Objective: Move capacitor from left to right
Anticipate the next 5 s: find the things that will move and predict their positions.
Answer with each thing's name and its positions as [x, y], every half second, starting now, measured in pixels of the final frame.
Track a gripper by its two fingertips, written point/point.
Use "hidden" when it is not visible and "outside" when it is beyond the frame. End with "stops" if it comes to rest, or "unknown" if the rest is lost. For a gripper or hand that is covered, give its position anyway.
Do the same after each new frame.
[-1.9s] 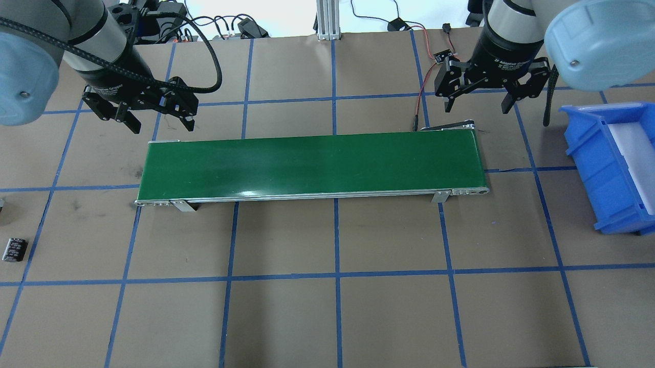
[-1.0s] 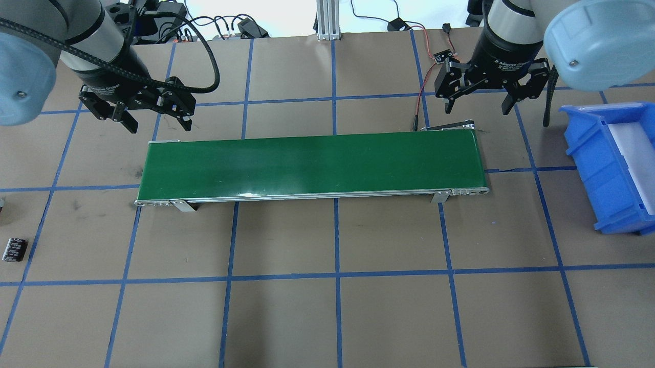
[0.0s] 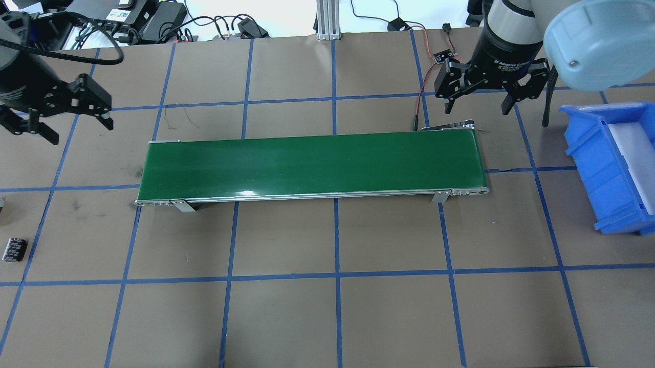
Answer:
robot's left gripper: [61, 142]/[111, 129] outside/[45, 158] outside outside outside outside/[31, 242] outside/[23, 237] outside/[11, 249] outside/[14, 247] outside/[24, 244] outside/[28, 243]

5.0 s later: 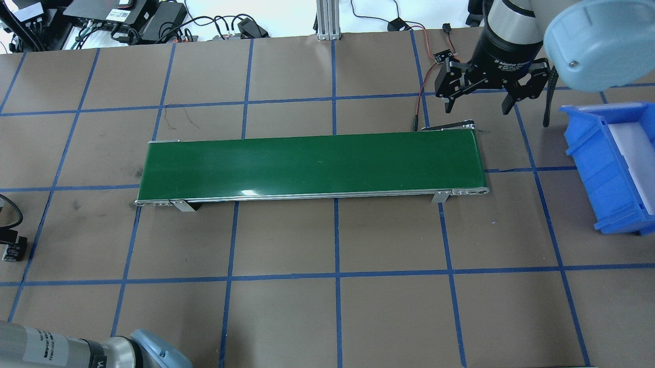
robot's left gripper: outside/[28, 243] [3, 248]/[28, 245] [22, 258]/[47, 253] [23, 260]/[49, 255] [3, 268]/[34, 264] [3, 267]/[32, 263] outside/[14, 254] outside/[20, 248] outside/[28, 240] [6, 247]/[30, 242] [10, 248]/[32, 243]

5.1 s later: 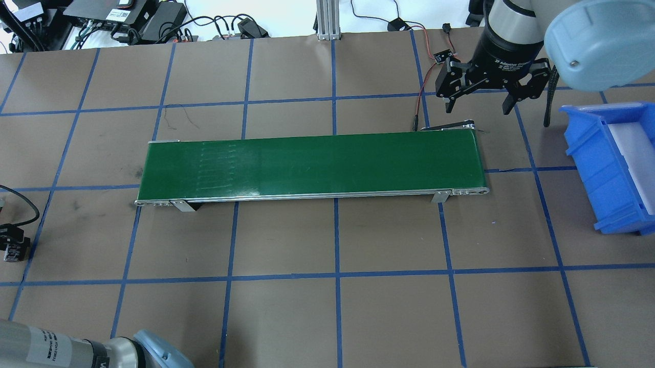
dark cylindrical capacitor: [15, 249] [14, 247] [8, 239] [18, 213] [73, 186] [118, 177] [143, 174] [163, 172] [172, 170] stops
robot's left gripper: [11, 248]/[32, 244] [16, 249]/[28, 246] [11, 239]/[24, 237] [15, 210]/[30, 210] [74, 177]/[89, 179] [117, 171]/[132, 174] [164, 171]/[177, 173] [174, 172]/[187, 174] [171, 164]/[184, 165] stops

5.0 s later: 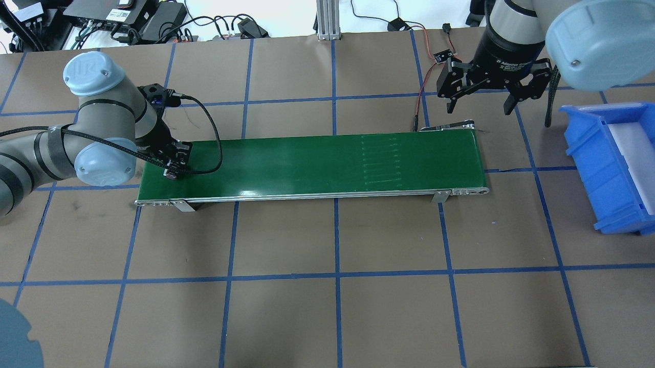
dark cylindrical capacitor: [173, 169] [180, 167] [192, 166] [217, 166] [239, 165] [248, 165] [266, 164] [284, 163] [304, 162] [322, 161] [338, 161]
robot's left gripper: [173, 164]/[186, 166] [172, 164]/[187, 165] [151, 144]/[186, 147] [127, 100]/[166, 103] [111, 79]/[154, 84] [97, 74]/[141, 81] [89, 71]/[137, 76] [106, 96]/[154, 94] [129, 107]/[176, 101] [123, 105]/[171, 101] [122, 106]/[171, 101]
robot's right gripper: [452, 109]/[505, 111] [452, 109]/[505, 111] [452, 109]/[505, 110] [453, 109]/[506, 110] [452, 111]/[505, 113] [447, 126]/[498, 128] [433, 128]/[479, 130] [418, 140]/[458, 144] [423, 145]/[460, 149] [422, 152]/[459, 157] [420, 152]/[456, 156]

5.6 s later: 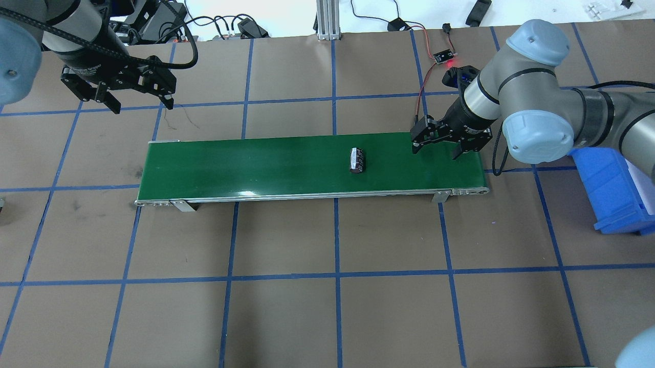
dark cylindrical capacitor: [357, 160] [374, 160] [391, 159] [408, 158] [423, 157] [435, 158] [440, 163] [477, 140] [555, 129] [620, 137] [646, 156]
robot's right gripper: [416, 150]/[452, 155] [418, 150]/[454, 156] [419, 151]/[455, 156] [418, 153]/[454, 158] [417, 153]/[452, 158] [421, 154]/[448, 158] [430, 163]/[444, 165] [466, 139]/[481, 141] [542, 125]/[559, 124] [605, 134]/[622, 134] [639, 154]/[654, 153]

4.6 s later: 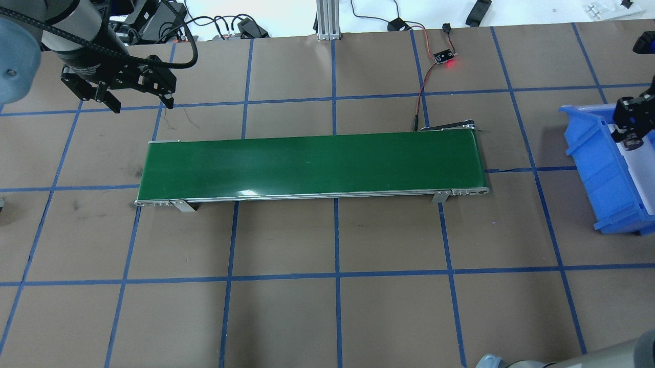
dark cylindrical capacitor: [631, 139] [649, 160] [647, 171] hidden hidden hidden hidden hidden hidden hidden hidden
robot's right gripper: [616, 137]/[633, 136] [638, 157]/[653, 156] [639, 170]/[652, 170] [626, 160]/[639, 160] [617, 151]/[631, 151] [624, 142]/[648, 142] [647, 125]/outside [640, 110]/outside [578, 97]/[627, 100] [522, 99]/[572, 103] [486, 105]/[538, 108]

